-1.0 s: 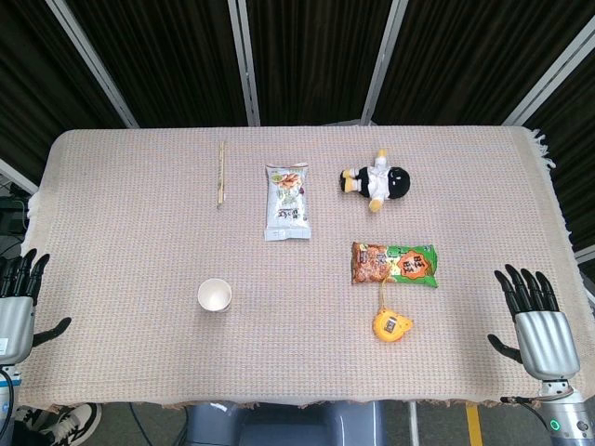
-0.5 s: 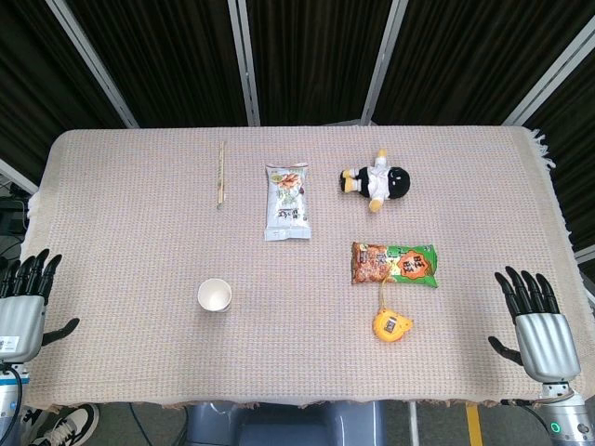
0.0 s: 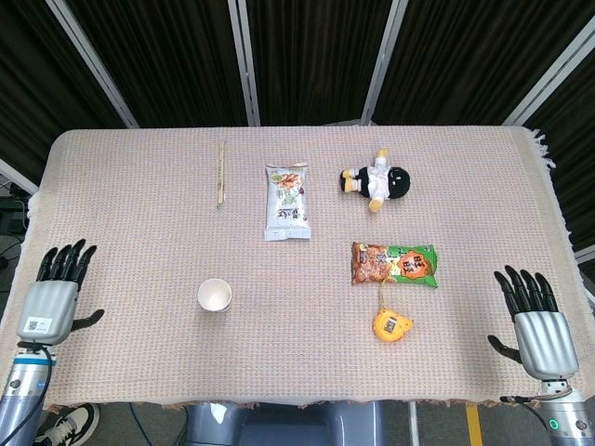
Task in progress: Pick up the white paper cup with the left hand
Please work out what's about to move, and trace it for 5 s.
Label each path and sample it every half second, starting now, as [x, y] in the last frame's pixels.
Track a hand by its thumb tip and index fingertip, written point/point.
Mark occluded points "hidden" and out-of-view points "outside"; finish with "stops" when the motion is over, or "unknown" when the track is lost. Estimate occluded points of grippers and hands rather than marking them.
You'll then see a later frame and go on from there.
white paper cup: [215, 295] [215, 295] [215, 295] [219, 297] [219, 293] [207, 287] [197, 285] [197, 286] [202, 285] [213, 281] [210, 286]
left robot hand: [102, 311]/[96, 246] [157, 304]/[166, 250] [198, 310]/[213, 263] [211, 306]/[220, 277] [215, 302]/[219, 276] [202, 300]/[202, 262] [190, 301]/[194, 252] [196, 301]/[206, 262] [208, 301]/[216, 269] [221, 296]/[224, 267] [218, 298]/[218, 272]

